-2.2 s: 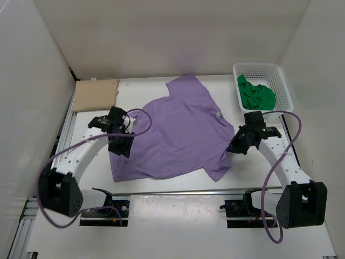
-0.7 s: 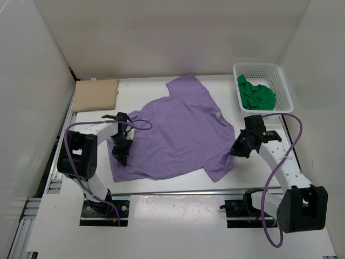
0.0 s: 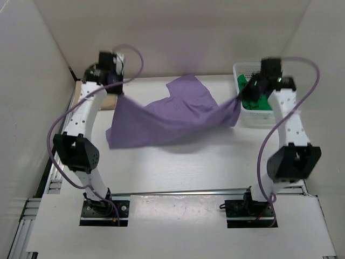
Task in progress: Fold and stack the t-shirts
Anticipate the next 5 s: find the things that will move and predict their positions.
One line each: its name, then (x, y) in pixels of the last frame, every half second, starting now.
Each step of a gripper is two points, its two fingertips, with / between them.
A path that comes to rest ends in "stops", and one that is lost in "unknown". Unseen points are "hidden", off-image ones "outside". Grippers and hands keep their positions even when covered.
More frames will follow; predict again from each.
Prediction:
purple t-shirt: (170, 117) (177, 113) (179, 121) (175, 137) (175, 131) (175, 130) (175, 129) (175, 129) (175, 129) (174, 129) (173, 145)
robot's left gripper: (119, 95)/(119, 95) (95, 48)/(95, 48) (109, 140)/(109, 140) (104, 153)/(104, 153) (103, 140)/(103, 140) (102, 140)/(102, 140) (104, 143)/(104, 143) (93, 142)/(105, 141) (97, 161)/(109, 159) (104, 160)/(104, 160) (96, 169)/(96, 169)
robot's right gripper: (237, 99)/(237, 99) (259, 72)/(259, 72) (231, 167)/(231, 167) (232, 164)/(232, 164) (229, 140)/(229, 140) (227, 130)/(227, 130) (227, 128)/(227, 128) (217, 121)/(228, 125) (227, 151)/(240, 159) (231, 154)/(231, 154) (237, 174)/(237, 174)

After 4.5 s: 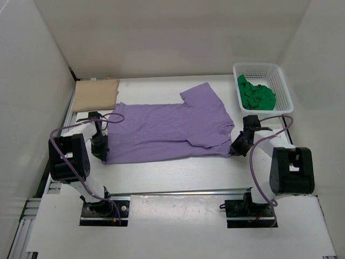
purple t-shirt: (174, 129) (173, 144) (173, 152) (172, 152) (172, 153) (171, 153) (171, 154) (171, 155) (169, 159) (168, 164) (167, 166)
robot's left gripper: (104, 160)/(104, 160) (96, 169)/(96, 169) (86, 185)/(99, 183) (86, 128)/(98, 125) (94, 126)/(106, 123) (101, 126)/(109, 124) (108, 125)/(113, 123) (108, 128)/(108, 128) (101, 136)/(101, 136) (101, 151)/(101, 151) (100, 158)/(103, 157)
robot's right gripper: (231, 154)/(231, 154) (237, 174)/(237, 174) (239, 173)/(246, 184) (209, 105)/(223, 110) (203, 101)/(214, 106) (205, 104)/(205, 104) (205, 111)/(205, 111) (211, 111)/(211, 111) (225, 146)/(225, 146) (228, 150)/(228, 150) (228, 156)/(228, 156)

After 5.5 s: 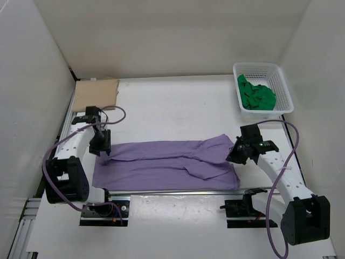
robot's left gripper: (100, 155)/(108, 154) (108, 160)/(113, 161) (106, 143)/(116, 144) (188, 127)/(194, 131) (198, 147)/(203, 151) (199, 145)/(202, 148) (199, 147)/(202, 150) (199, 147)/(199, 147) (194, 149)/(194, 149) (191, 152)/(191, 152) (187, 144)/(187, 144)
robot's right gripper: (227, 159)/(227, 159) (228, 159)/(228, 159) (227, 160)/(227, 160) (225, 165)/(225, 165) (222, 164)/(222, 164) (223, 165)/(223, 165) (223, 165)/(223, 165) (228, 161)/(228, 161) (228, 160)/(228, 160) (225, 156)/(225, 156) (223, 144)/(223, 144)

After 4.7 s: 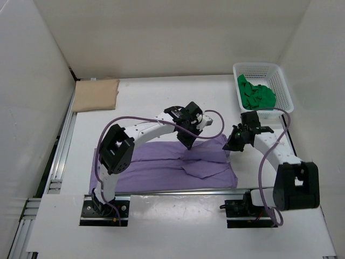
purple t-shirt: (164, 166) (164, 166) (164, 166) (164, 166) (162, 165) (150, 149) (148, 144) stops
robot's left gripper: (190, 148)/(190, 148) (187, 142)/(187, 142) (179, 143)/(185, 149) (122, 141)/(130, 144) (89, 158)/(98, 159) (79, 166)/(91, 163) (81, 157)/(95, 153) (83, 159)/(97, 155) stops
robot's right gripper: (224, 148)/(224, 148) (223, 142)/(223, 142) (220, 138)/(226, 141) (226, 161)/(228, 162) (223, 174)/(223, 174) (208, 131)/(208, 131) (201, 96)/(203, 97) (184, 122)/(192, 125) (180, 126)/(189, 130) (180, 126)/(189, 130) (175, 124)/(182, 128)

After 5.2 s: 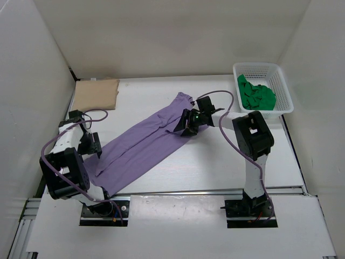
purple t-shirt: (148, 144) (148, 144) (148, 144) (148, 144) (148, 144) (148, 144) (148, 144) (148, 144) (148, 143) (153, 136) (155, 134)
robot's right gripper: (174, 131)/(181, 134) (175, 131)/(182, 134) (171, 133)/(182, 130) (171, 135)/(180, 129) (168, 131)/(177, 125) (174, 127)/(182, 123) (180, 126)/(188, 122) (176, 132)/(186, 130) (201, 124)/(201, 124) (199, 105)/(199, 105) (188, 86)/(197, 92)

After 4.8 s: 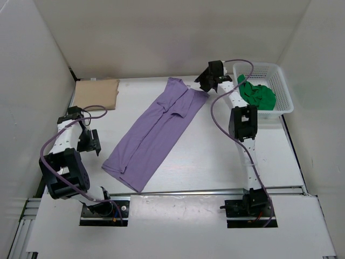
purple t-shirt: (155, 134) (155, 134) (155, 134) (155, 134) (161, 135) (171, 137) (174, 138) (174, 138) (174, 137) (175, 129) (176, 121)
robot's left gripper: (82, 158)/(97, 155) (77, 153)/(94, 148) (73, 156)/(92, 150) (67, 160)/(88, 153) (71, 151)/(91, 145) (119, 139)/(134, 142) (147, 159)/(157, 169) (143, 181)/(152, 189) (150, 186)/(150, 186) (151, 182)/(151, 182) (150, 136)/(150, 136)
robot's right gripper: (195, 82)/(200, 87) (172, 117)/(185, 122) (143, 174)/(154, 181) (135, 179)/(143, 186) (155, 183)/(155, 183) (185, 186)/(185, 186) (184, 183)/(195, 182) (188, 186)/(198, 185) (183, 189)/(191, 188) (192, 191)/(192, 191) (188, 139)/(188, 139)

